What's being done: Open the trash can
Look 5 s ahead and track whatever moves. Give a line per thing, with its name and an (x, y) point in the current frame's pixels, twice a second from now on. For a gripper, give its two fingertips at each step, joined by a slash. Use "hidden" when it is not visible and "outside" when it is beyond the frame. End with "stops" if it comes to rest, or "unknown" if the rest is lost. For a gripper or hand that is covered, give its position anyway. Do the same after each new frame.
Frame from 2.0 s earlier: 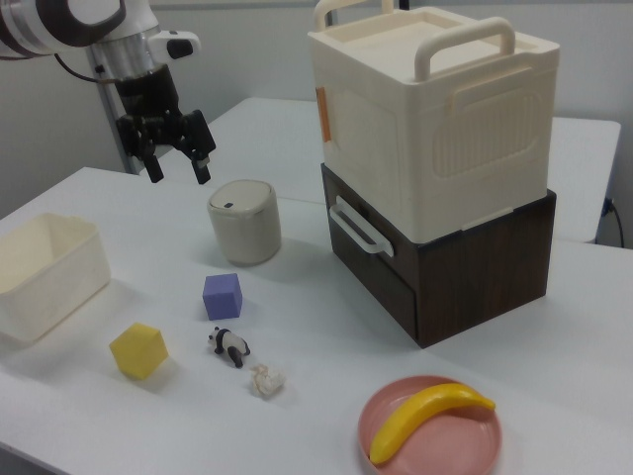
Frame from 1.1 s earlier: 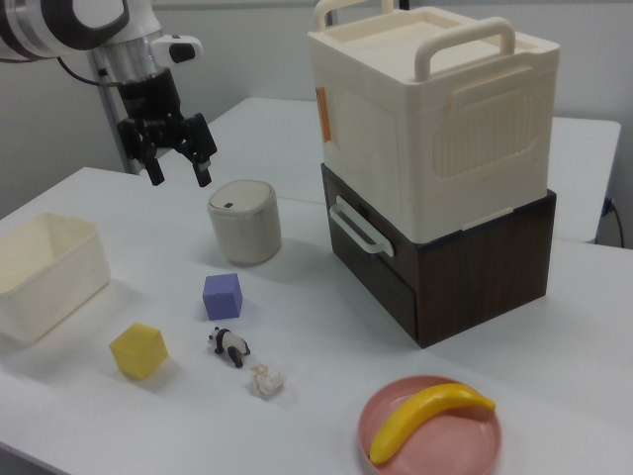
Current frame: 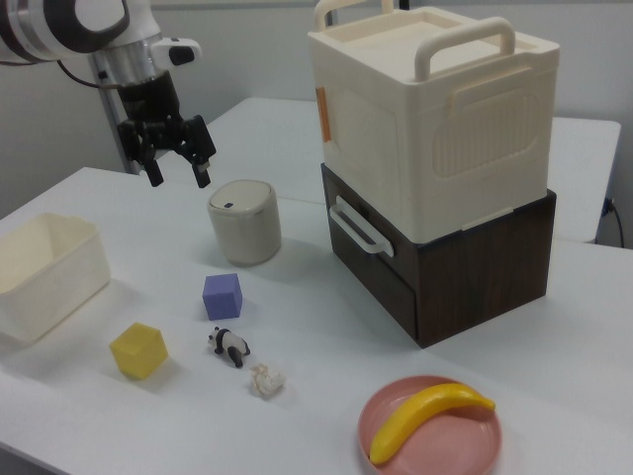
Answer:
gripper: (203, 185)/(161, 185) (210, 191)/(168, 190) (217, 188)/(175, 188) (220, 181)/(178, 181) (208, 187)/(192, 186) (207, 173)/(207, 173) (242, 161)/(241, 161) (246, 175)/(246, 175) (228, 177)/(228, 177) (227, 187)/(227, 187) (235, 192)/(234, 192)

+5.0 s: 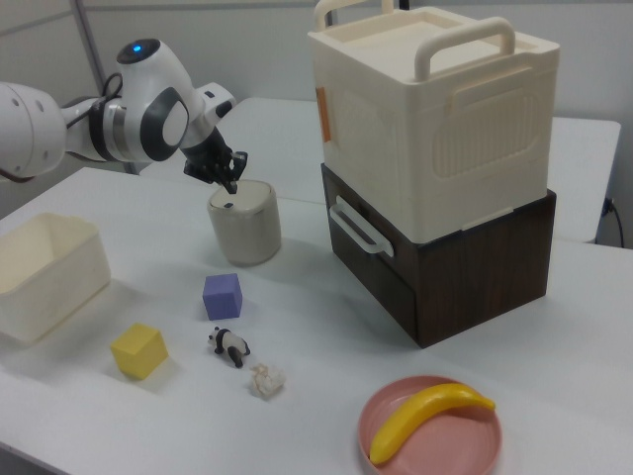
beige trash can lid: (242, 195) (242, 195) (242, 195) (243, 196) (244, 191) (245, 183) (247, 169) (247, 162) stops
gripper: (234, 191)/(234, 192) (236, 194)/(235, 194) (232, 201)/(231, 201) (233, 204)/(233, 204) (234, 205)/(233, 205) (229, 180)/(228, 180) (211, 163)/(211, 163) (168, 174)/(167, 174) (132, 149)/(127, 148) (155, 145)/(120, 142) (164, 141)/(120, 141)

